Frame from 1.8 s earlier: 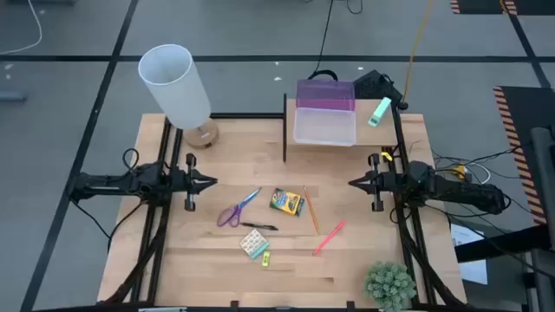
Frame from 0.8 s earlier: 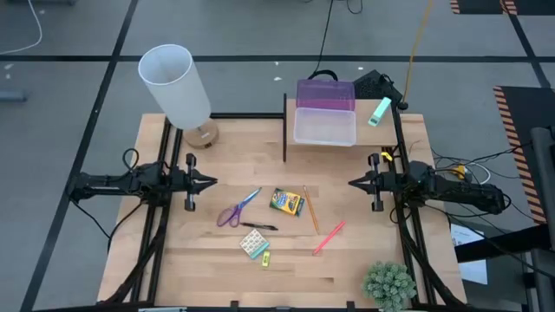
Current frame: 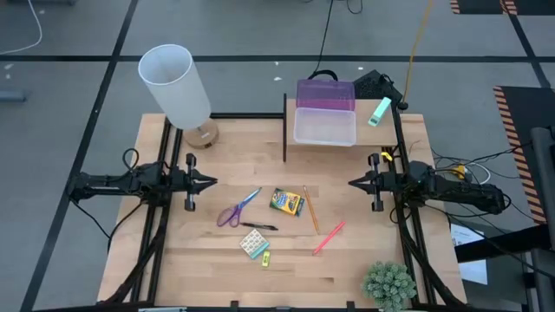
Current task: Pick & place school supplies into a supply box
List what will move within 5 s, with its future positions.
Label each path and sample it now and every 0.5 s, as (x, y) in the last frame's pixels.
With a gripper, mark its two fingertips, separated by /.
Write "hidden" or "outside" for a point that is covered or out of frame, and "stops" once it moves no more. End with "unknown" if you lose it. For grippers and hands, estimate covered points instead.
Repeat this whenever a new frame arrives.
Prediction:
robot's left gripper: (218, 181)/(218, 183) (218, 181)/(218, 183) (218, 181)/(218, 183) (218, 181)/(218, 183) (217, 180)/(217, 182) (213, 174)/(213, 175) (207, 151)/(207, 151) (219, 127)/(219, 127) (244, 147)/(244, 147) (243, 165)/(244, 165) (232, 179)/(233, 180)
robot's right gripper: (347, 185)/(347, 185) (347, 185)/(347, 185) (347, 185)/(347, 185) (347, 185)/(347, 185) (347, 185)/(347, 185) (347, 184)/(347, 184) (349, 182)/(349, 182) (350, 180)/(350, 180) (352, 178)/(352, 178) (356, 166)/(356, 166) (346, 146)/(346, 146)

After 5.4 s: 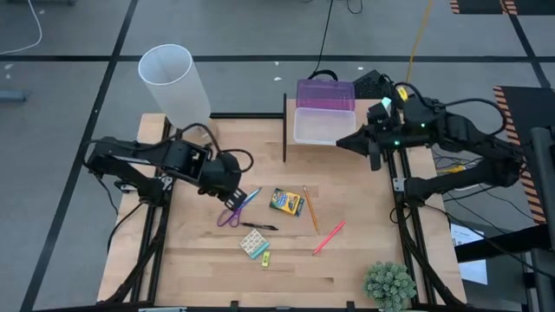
robot's left gripper: (232, 192)/(233, 193) (233, 211)/(237, 214) (221, 219)/(225, 222) (227, 215)/(232, 218) (228, 212)/(235, 216) (229, 213)/(236, 218) (228, 216)/(235, 221) (230, 211)/(236, 215) (228, 214)/(234, 218) stops
robot's right gripper: (337, 143)/(337, 143) (328, 153)/(328, 153) (336, 154)/(336, 154) stops

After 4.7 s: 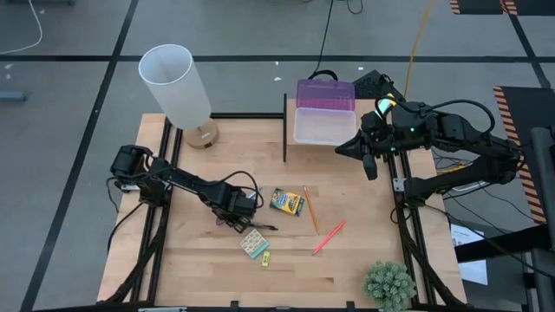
purple scissors: (237, 209) (237, 209) (238, 208) (241, 206) (245, 200) (248, 181) (263, 155) (276, 123) (290, 90) (292, 92) (295, 95)
robot's left gripper: (226, 216)/(231, 220) (227, 217)/(230, 219) (228, 215)/(230, 218) (229, 213)/(231, 216) (230, 208)/(232, 212) (240, 187)/(243, 191) (249, 165)/(252, 168) (264, 140)/(266, 143) (283, 97)/(285, 101) (286, 102)/(288, 106) (281, 102)/(283, 106)
robot's right gripper: (335, 151)/(335, 151) (335, 149)/(335, 149) (335, 149)/(335, 149) (335, 149)/(335, 149) (339, 153)/(339, 153) (360, 153)/(360, 153) (369, 146)/(369, 146) (368, 141)/(368, 141) (363, 125)/(363, 125) (346, 101)/(348, 100) (322, 95)/(331, 89)

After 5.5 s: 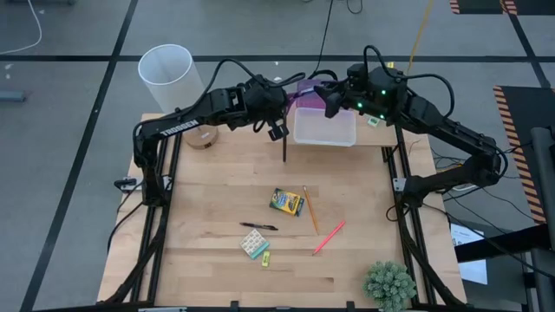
purple scissors: (297, 97) (302, 96) (307, 96) (321, 94) (331, 96) (326, 106) (322, 117) (320, 120) (318, 122) (316, 128) (316, 128)
robot's right gripper: (316, 87)/(322, 83) (317, 86)/(318, 86) (319, 86)/(319, 86) (347, 82)/(347, 82) (357, 88)/(357, 88) (347, 106)/(347, 106) (345, 110)/(345, 110) (345, 110)/(346, 111) (343, 122)/(347, 123) (342, 125)/(349, 128) (348, 123)/(354, 125)

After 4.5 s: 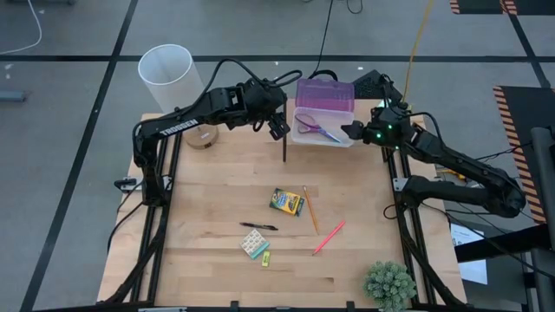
robot's left gripper: (275, 99)/(284, 112) (277, 103)/(286, 116) (280, 115)/(288, 127) (284, 140)/(294, 152) (285, 208)/(292, 223) (262, 233)/(263, 250) (252, 225)/(251, 239) (250, 220)/(248, 231) (245, 218)/(244, 228) (246, 219)/(244, 229) (250, 223)/(249, 227)
robot's right gripper: (342, 125)/(349, 128) (348, 123)/(354, 125) (354, 131)/(356, 132) (370, 143)/(372, 140) (387, 160)/(388, 153) (390, 160)/(391, 153) (390, 159)/(391, 153) (387, 151)/(389, 146) (374, 147)/(376, 142) (366, 143)/(368, 138) (364, 141)/(367, 136)

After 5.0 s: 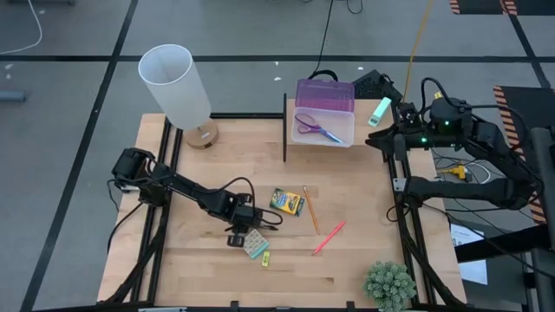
black pen: (259, 226) (261, 225) (262, 222) (266, 203) (270, 184) (270, 147) (271, 110) (280, 106) (289, 101) (300, 104) (309, 107)
robot's left gripper: (250, 223)/(249, 227) (251, 224)/(250, 227) (251, 222)/(251, 225) (255, 205)/(256, 208) (259, 190)/(260, 193) (268, 170)/(268, 172) (266, 124)/(267, 127) (267, 107)/(268, 109) (290, 114)/(290, 116) (299, 116)/(299, 118) (309, 124)/(310, 126)
robot's right gripper: (364, 141)/(367, 136) (361, 141)/(364, 136) (356, 138)/(359, 134) (354, 138)/(358, 133) (354, 135)/(357, 130) (350, 128)/(352, 123) (344, 123)/(347, 115) (343, 113)/(343, 103) (333, 110)/(331, 101) (321, 109)/(318, 100) (311, 112)/(309, 103)

